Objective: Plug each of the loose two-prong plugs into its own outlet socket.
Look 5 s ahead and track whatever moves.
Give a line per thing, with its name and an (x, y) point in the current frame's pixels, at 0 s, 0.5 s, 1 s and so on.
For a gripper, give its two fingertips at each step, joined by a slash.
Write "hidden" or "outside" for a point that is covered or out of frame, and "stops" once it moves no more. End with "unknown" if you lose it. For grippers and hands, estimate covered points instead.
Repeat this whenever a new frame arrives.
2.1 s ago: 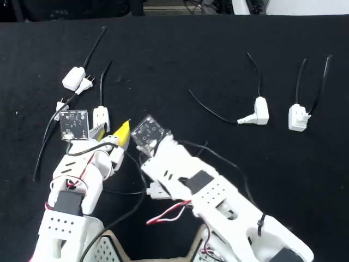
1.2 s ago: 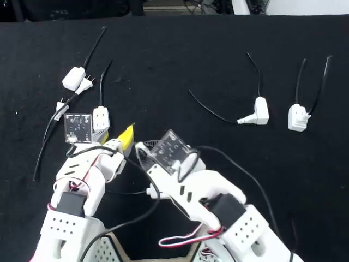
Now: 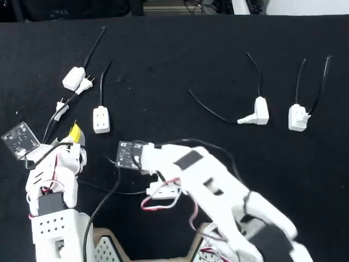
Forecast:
white two-prong plug with black cord: hidden hidden (160, 142) (161, 141) (162, 138) (146, 146) (136, 156) (136, 159) (140, 160) stops
left gripper: (58, 138)/(76, 122) (58, 138)/(76, 122) (58, 138)/(76, 122) (58, 138)/(76, 122) (58, 138)/(76, 122) (95, 133)/(117, 124) (98, 133)/(120, 125) (106, 127)/(129, 120) (110, 126)/(135, 124) stops
right gripper: (159, 178)/(160, 170) (160, 170)/(161, 162) (158, 146)/(162, 139) (159, 144)/(164, 137) (159, 142)/(165, 135) (143, 150)/(149, 142) (134, 159)/(139, 152) (134, 163)/(140, 156) stops

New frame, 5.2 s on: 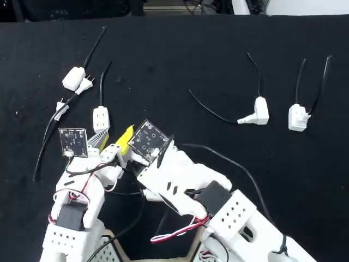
white outlet socket with black cord: (159, 192) (159, 192) (159, 192) (159, 192) (159, 192) (159, 192) (159, 192) (159, 192) (159, 192) (159, 185) (158, 175)
white two-prong plug with black cord: (140, 159) (140, 159) (140, 159) (139, 158) (139, 158) (139, 157) (145, 153) (160, 161) hidden hidden hidden
left gripper: (109, 127)/(134, 125) (109, 127)/(134, 125) (109, 127)/(133, 124) (108, 127)/(133, 124) (108, 127)/(133, 124) (108, 126)/(132, 123) (104, 128)/(128, 124) (99, 137)/(122, 134) (109, 154)/(122, 150) (98, 153)/(110, 148) (89, 150)/(100, 144)
right gripper: (137, 163)/(142, 155) (137, 163)/(142, 155) (137, 162)/(142, 155) (137, 162)/(142, 154) (136, 162)/(142, 154) (136, 161)/(142, 153) (143, 157)/(149, 149) (158, 165)/(163, 158) (159, 185)/(162, 177) (163, 185)/(166, 178) (167, 177)/(171, 170)

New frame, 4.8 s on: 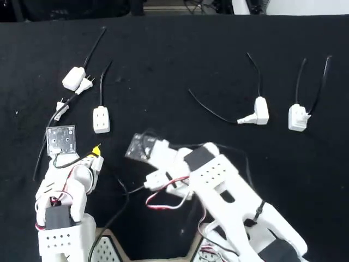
white outlet socket with black cord: (159, 179) (156, 169) (158, 171) (158, 171) (158, 171) (158, 171) (158, 171) (158, 172) (158, 172) stops
white two-prong plug with black cord: hidden hidden (170, 157) (171, 159) (168, 162) (168, 163) (169, 162) (171, 162) (170, 162) (168, 162) (166, 163)
right gripper: (167, 182)/(171, 175) (167, 169)/(172, 162) (167, 159)/(173, 154) (168, 160)/(174, 155) (165, 163)/(171, 158) (165, 164)/(171, 159) (166, 163)/(173, 158) (168, 163)/(175, 158) (167, 163)/(174, 158) (165, 163)/(171, 158) (162, 164)/(169, 159)

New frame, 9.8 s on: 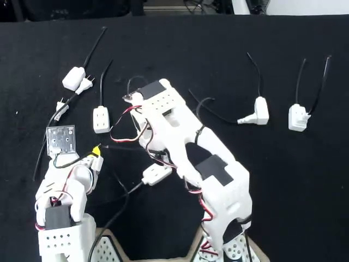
left gripper: (89, 150)/(100, 144) (89, 150)/(100, 144) (89, 150)/(100, 144) (89, 150)/(100, 144) (88, 150)/(99, 144) (86, 150)/(97, 144) (70, 148)/(81, 140) (44, 148)/(54, 138) stops
right gripper: (162, 160)/(168, 155) (163, 161)/(170, 156) (162, 161)/(169, 156) (162, 161)/(168, 156) (162, 164)/(169, 159) (158, 161)/(172, 153) (155, 149)/(170, 136) (157, 172)/(159, 151) (159, 182)/(156, 162) (160, 182)/(155, 163) (156, 183)/(152, 166)

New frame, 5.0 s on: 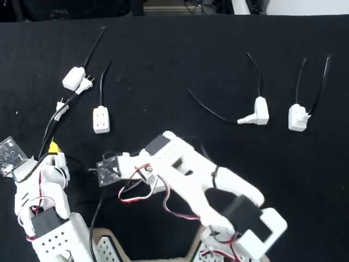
white outlet socket with black cord: (154, 175) (161, 155) (210, 118) (239, 99) (239, 104) (239, 104) hidden (239, 104) stops
left gripper: (43, 149)/(53, 139) (43, 149)/(53, 139) (43, 149)/(53, 139) (43, 149)/(53, 139) (43, 149)/(53, 139) (43, 149)/(53, 139) (43, 149)/(53, 139) (41, 147)/(51, 136) (43, 137)/(54, 127) (48, 136)/(65, 133) (63, 126)/(82, 123)
right gripper: (156, 183)/(152, 166) (159, 163)/(163, 147) (204, 120)/(216, 115) (231, 98)/(248, 99) (231, 95)/(252, 97) (246, 62)/(270, 66) (215, 93)/(240, 89) (168, 153)/(186, 141) (167, 163)/(184, 151) stops

